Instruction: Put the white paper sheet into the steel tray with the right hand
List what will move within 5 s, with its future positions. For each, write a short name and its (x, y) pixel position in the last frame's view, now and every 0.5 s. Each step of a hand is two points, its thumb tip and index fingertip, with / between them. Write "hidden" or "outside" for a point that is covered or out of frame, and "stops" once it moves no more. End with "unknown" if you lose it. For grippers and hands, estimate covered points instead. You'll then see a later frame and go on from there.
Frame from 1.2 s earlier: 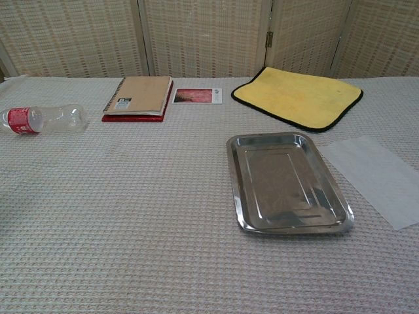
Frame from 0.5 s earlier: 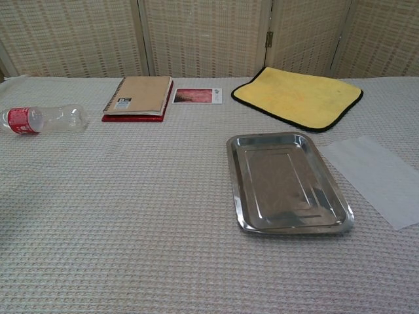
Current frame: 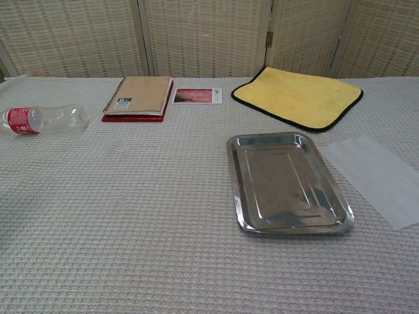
white paper sheet: (382, 178) (382, 178) (382, 178) (382, 178) (382, 178) (393, 166) (385, 176) (383, 152) (370, 116) (317, 93) (302, 155)
right robot hand: outside outside outside outside (418, 213)/(416, 175) (418, 202)/(417, 185) outside outside outside (372, 126)/(377, 113) (348, 184)/(350, 172)

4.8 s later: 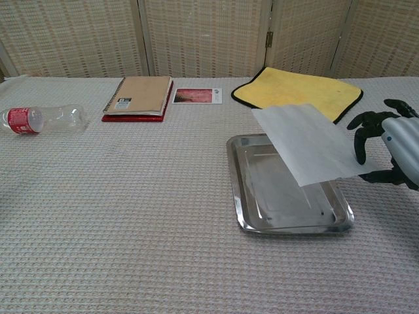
white paper sheet: (310, 143) (289, 173) (285, 181) (279, 184) (285, 184) (287, 183) (283, 179) stops
right robot hand: (359, 175)/(361, 163) (332, 197)/(334, 185) (325, 209)/(327, 198) (322, 213)/(319, 191) (324, 209)/(298, 138) (327, 208)/(297, 148) (315, 205)/(283, 152) (317, 204)/(283, 150) (318, 204)/(283, 150) (320, 202)/(282, 142) (319, 190)/(283, 124)

